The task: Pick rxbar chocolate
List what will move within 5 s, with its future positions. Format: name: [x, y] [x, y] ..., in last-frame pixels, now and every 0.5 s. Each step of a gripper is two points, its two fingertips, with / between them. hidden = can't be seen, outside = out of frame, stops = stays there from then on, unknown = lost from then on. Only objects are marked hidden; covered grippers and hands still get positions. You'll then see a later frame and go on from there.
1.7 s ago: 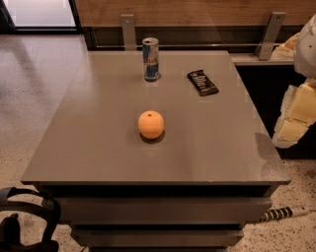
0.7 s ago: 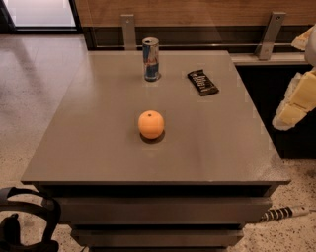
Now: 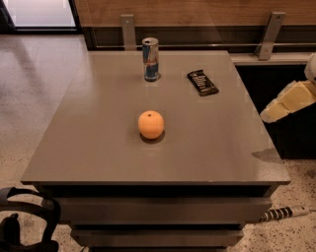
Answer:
robot gripper: [263, 118]/[312, 56] [256, 111]/[307, 56] [248, 105]/[303, 56] [235, 98]/[285, 54] [211, 92]/[259, 56] [197, 92]/[241, 60] [190, 91]/[233, 62] [187, 89]/[230, 62] [186, 90]/[229, 63] [185, 92]/[227, 66] [192, 89]/[225, 68]

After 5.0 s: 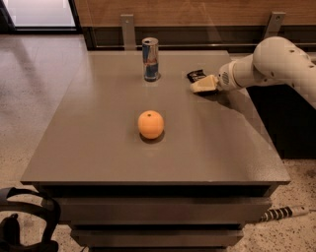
black rxbar chocolate bar: [203, 83] [203, 81] [205, 80] [206, 79] [206, 79] [206, 79] [206, 79] [206, 75] [206, 64] [206, 53] [206, 45]
robot gripper: [192, 89]/[225, 68] [196, 85]/[218, 72] [201, 83]/[213, 75] [204, 82]/[211, 75] [204, 82]/[211, 75] [204, 82]/[211, 75] [204, 82]/[211, 75] [204, 78]/[211, 71] [204, 67]/[211, 60] [204, 57]/[211, 50] [206, 50]/[213, 42]

